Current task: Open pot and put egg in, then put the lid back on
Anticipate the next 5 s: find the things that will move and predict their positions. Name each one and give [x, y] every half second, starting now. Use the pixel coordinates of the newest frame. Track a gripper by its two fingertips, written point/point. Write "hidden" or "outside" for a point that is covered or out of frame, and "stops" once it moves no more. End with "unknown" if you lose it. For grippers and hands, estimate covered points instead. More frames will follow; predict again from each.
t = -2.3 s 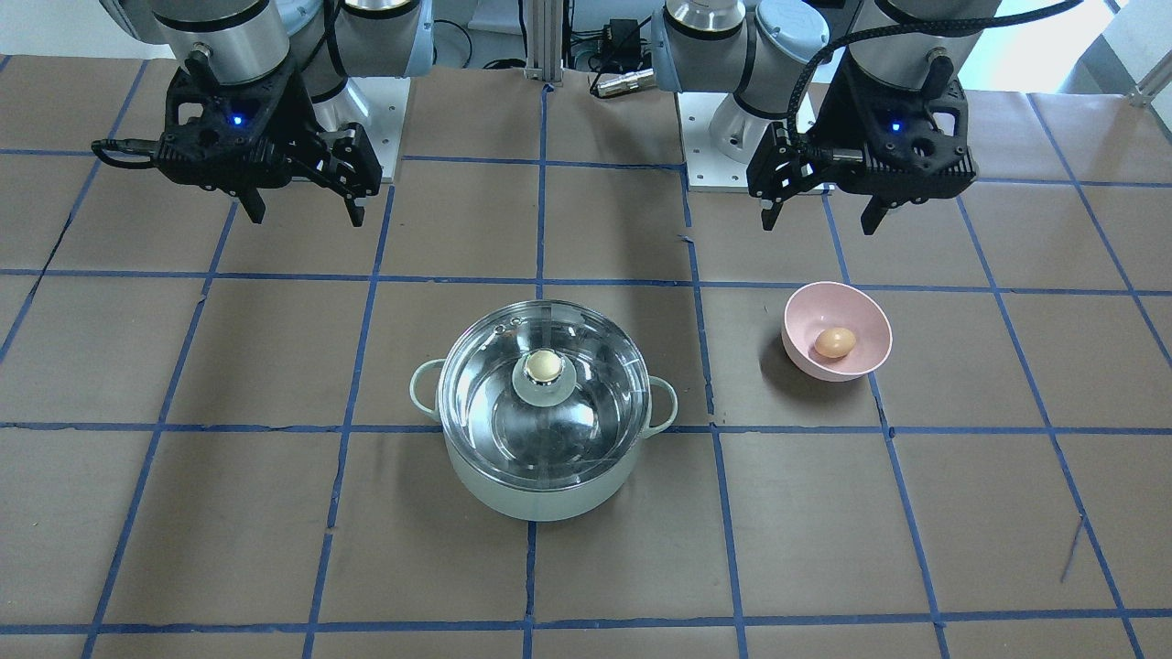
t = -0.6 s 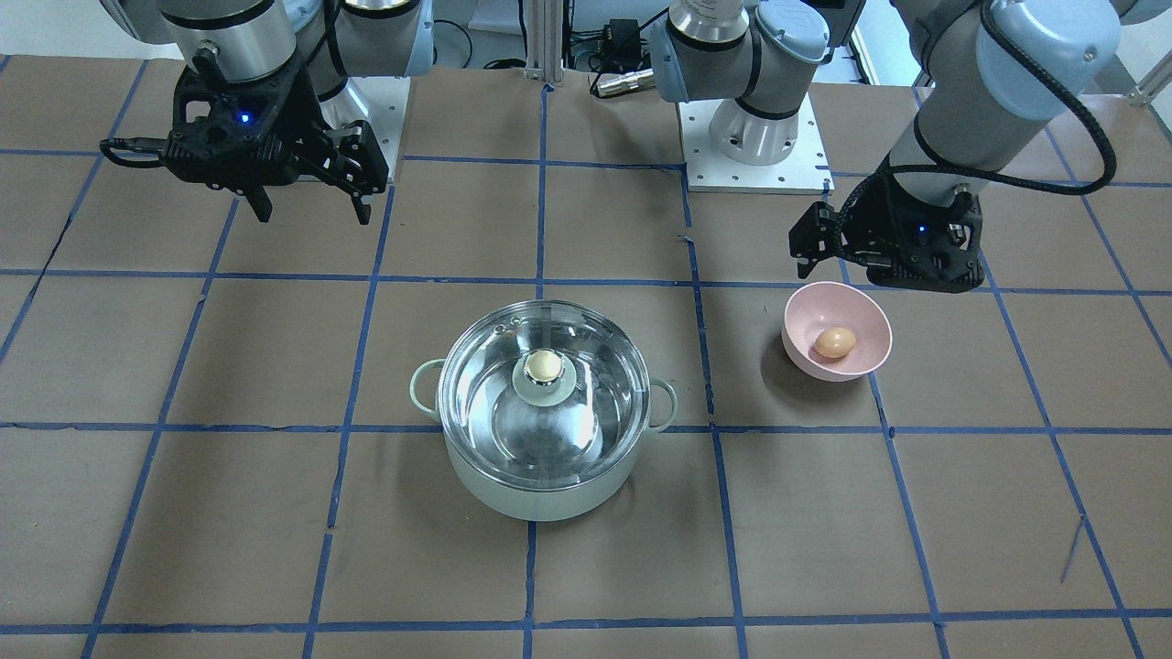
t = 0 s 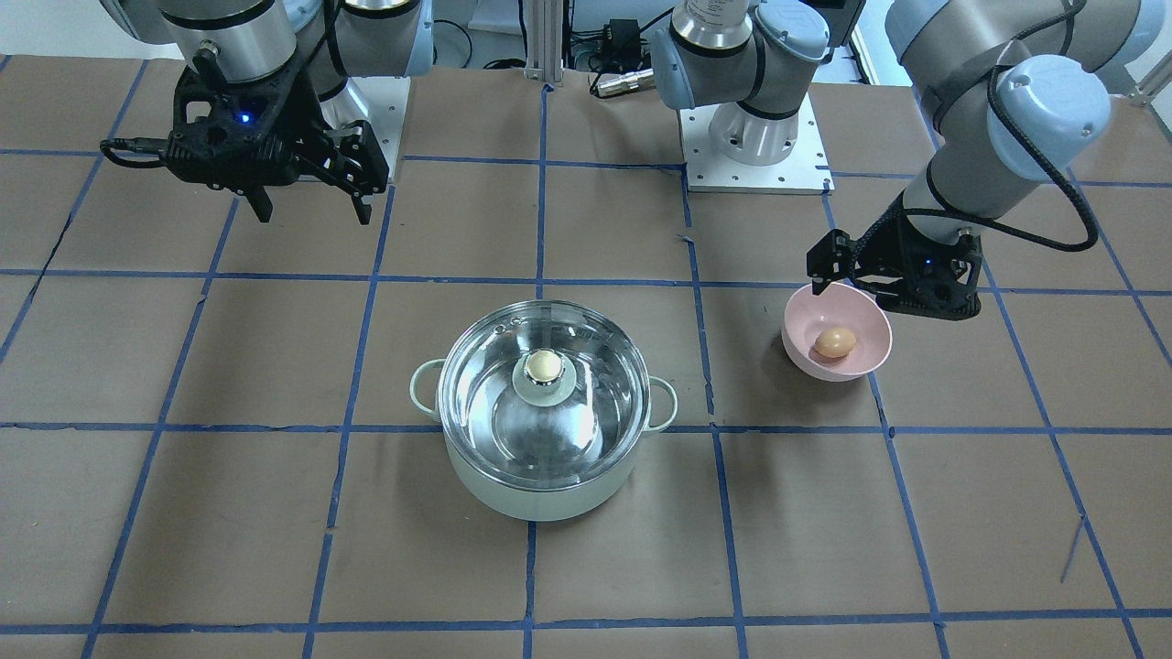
robot's left gripper: [888, 299]/[817, 289] [889, 312]/[820, 302] [891, 324]/[823, 312] [891, 318]/[827, 307] [881, 321]/[818, 309] [870, 334]/[810, 320] [869, 340]/[809, 325] [862, 344]/[803, 326] [853, 347]/[796, 325] stops
robot's right gripper: [365, 220]/[274, 216] [366, 220]/[275, 216] [366, 220]/[275, 217] [366, 220]/[275, 217] [365, 220]/[274, 217] [387, 231]/[295, 231] [459, 295]/[373, 292] [553, 356]/[471, 347] [587, 385]/[510, 374] [586, 383]/[517, 376] [577, 379]/[520, 373]

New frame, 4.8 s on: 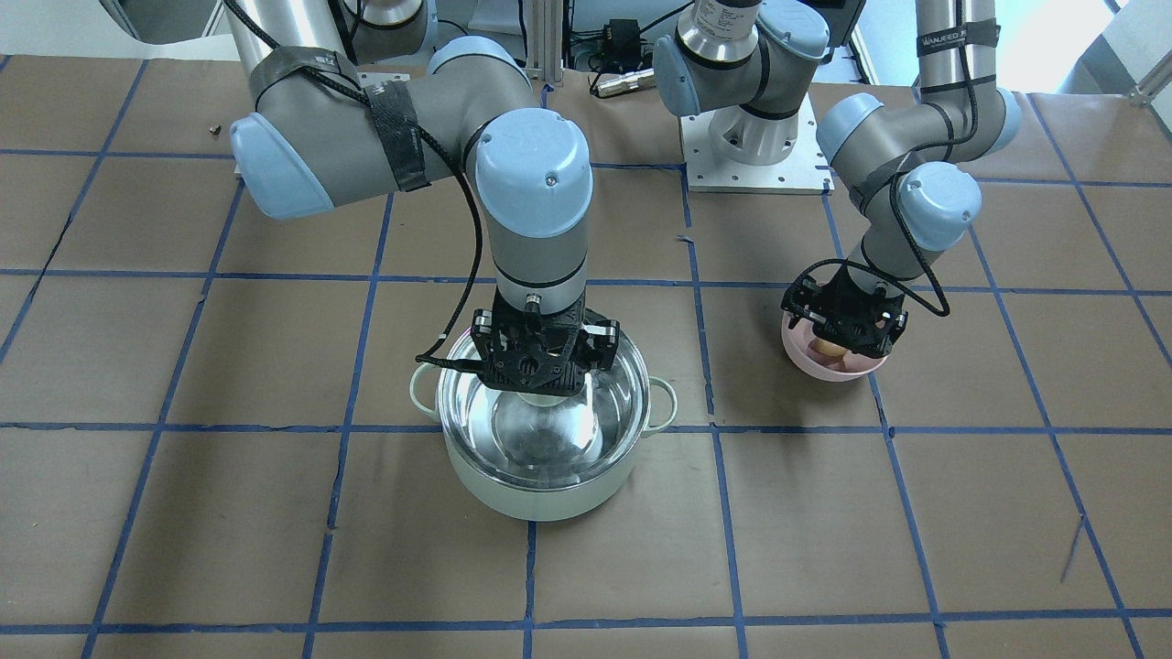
glass pot lid: [544, 394] [544, 394] [470, 340] [385, 277] [324, 234] stops
robot's left gripper: [849, 348]/[793, 326] [853, 355]/[794, 336] [854, 353]/[794, 335] [850, 353]/[791, 335] [852, 350]/[794, 333] [848, 343]/[791, 325] [843, 341]/[793, 325] [827, 336]/[800, 327] [825, 334]/[797, 325] [837, 334]/[809, 325] [857, 333]/[826, 324]
robot's right gripper: [580, 379]/[517, 372] [567, 378]/[525, 374] [500, 293]/[453, 289] [358, 216]/[307, 215] [343, 203]/[292, 203] stops

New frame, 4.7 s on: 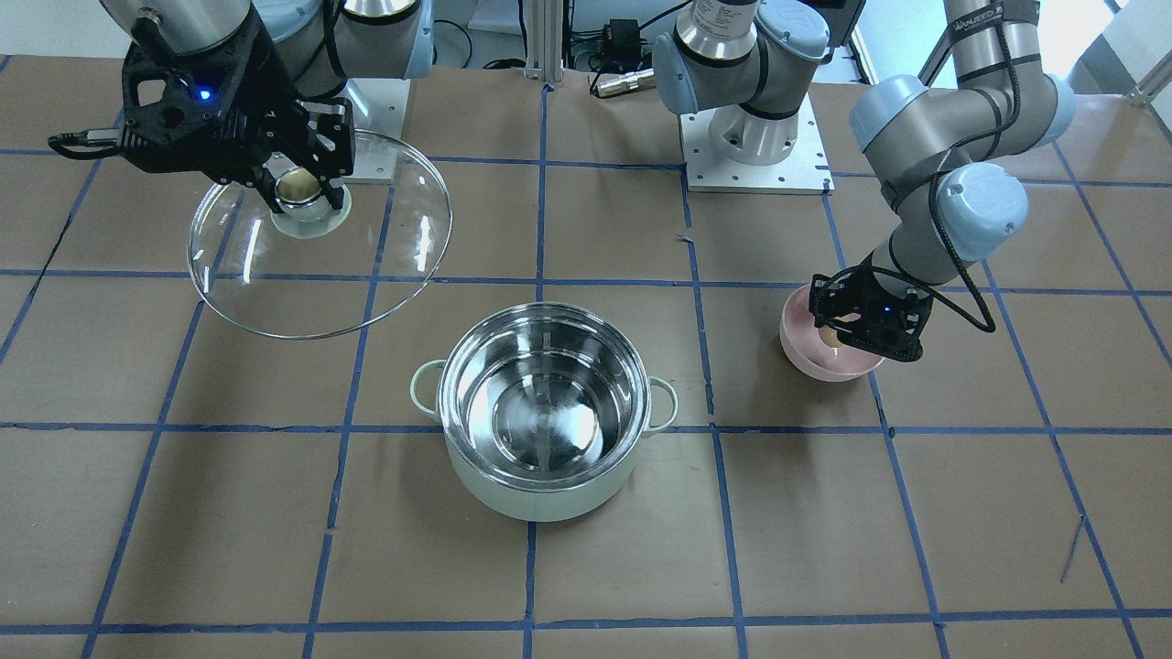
glass pot lid: [320, 234] [320, 233] [319, 233] [318, 234] [317, 235] [317, 236] [316, 237] [333, 250] [463, 337] [537, 386] [555, 399]
brown egg: [831, 333] [824, 341] [769, 360] [682, 387] [614, 408] [598, 415] [603, 430] stops
robot's left gripper: [848, 332]/[818, 323] [853, 337]/[820, 328] [790, 352]/[752, 343] [676, 380]/[637, 372] [631, 406]/[594, 399] [618, 404]/[580, 395] [672, 387]/[593, 373] [786, 289]/[702, 283] [839, 197]/[748, 194] [863, 191]/[769, 185] [865, 196]/[772, 190]
robot's right gripper: [340, 202]/[287, 205] [340, 202]/[287, 204] [337, 202]/[285, 205] [338, 202]/[286, 206] [337, 203]/[284, 206] [335, 203]/[283, 207] [335, 204]/[283, 207] [350, 211]/[297, 215] [487, 303]/[437, 309] [578, 364]/[533, 369] [578, 374]/[535, 379]

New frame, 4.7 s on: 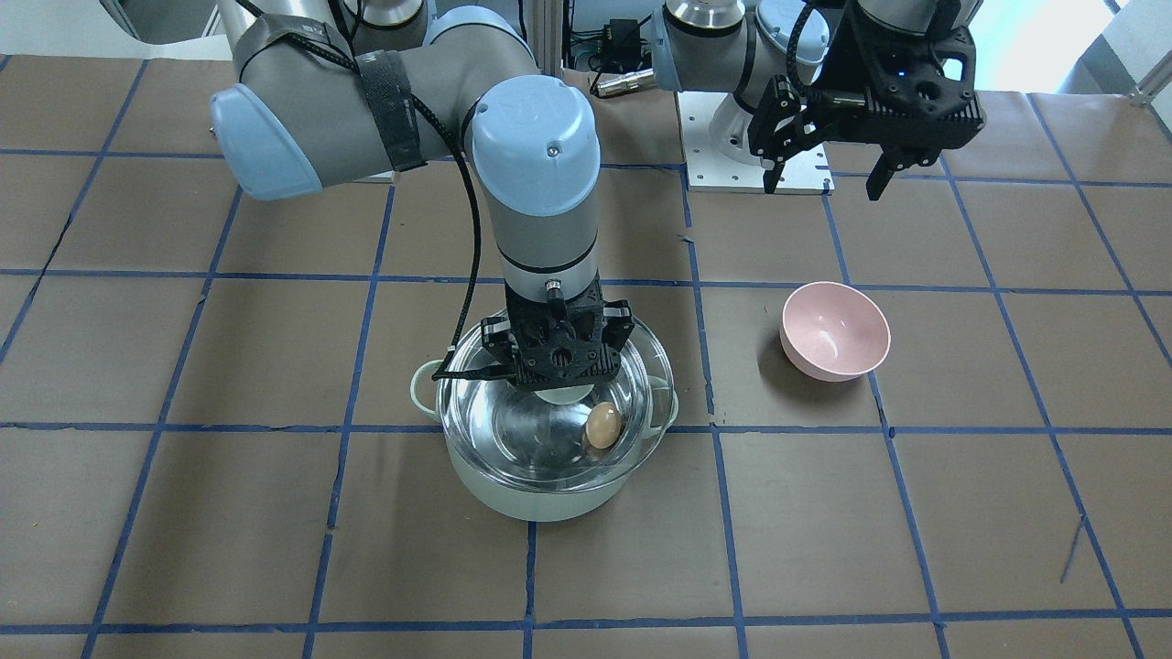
robot's right gripper: [584, 370]/[540, 375] [576, 376]/[533, 381] [573, 377]/[532, 382] [571, 375]/[529, 380] [566, 368]/[525, 374] [565, 369]/[524, 374] [567, 373]/[526, 378] [583, 362]/[505, 373] [509, 261]/[420, 267] [382, 196]/[287, 198] [370, 201]/[272, 204]

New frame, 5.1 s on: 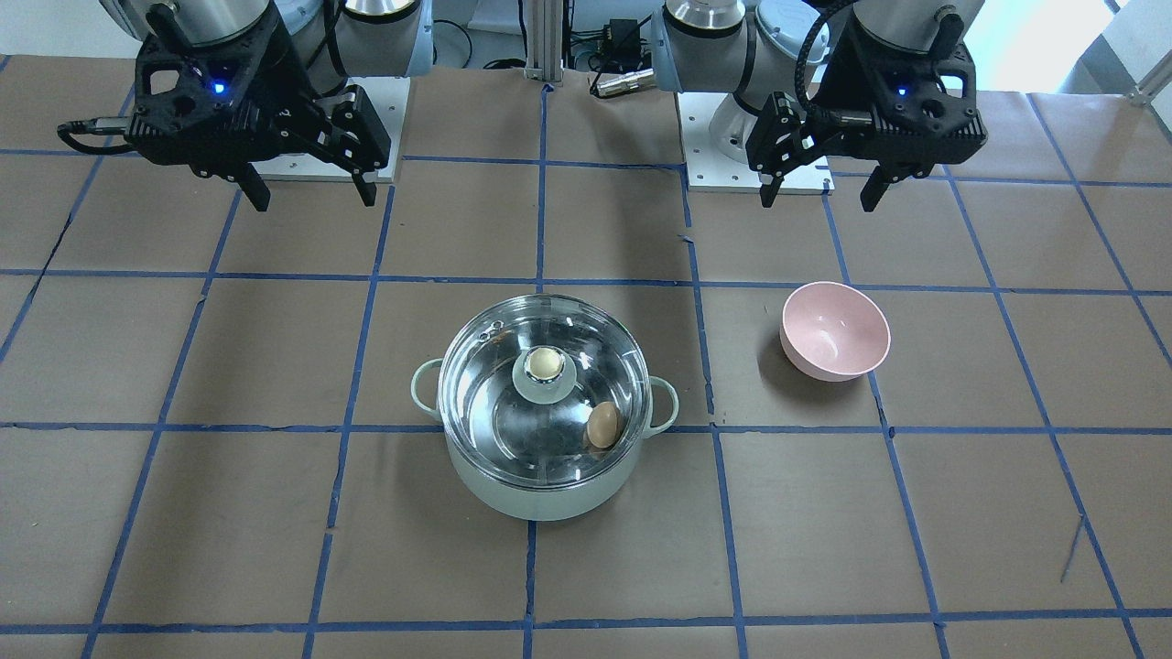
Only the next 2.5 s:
robot's right gripper: [371, 201]/[272, 204] [381, 197]/[283, 203] [399, 193]/[303, 202] [399, 193]/[303, 202] [399, 194]/[303, 202] [391, 198]/[294, 205]

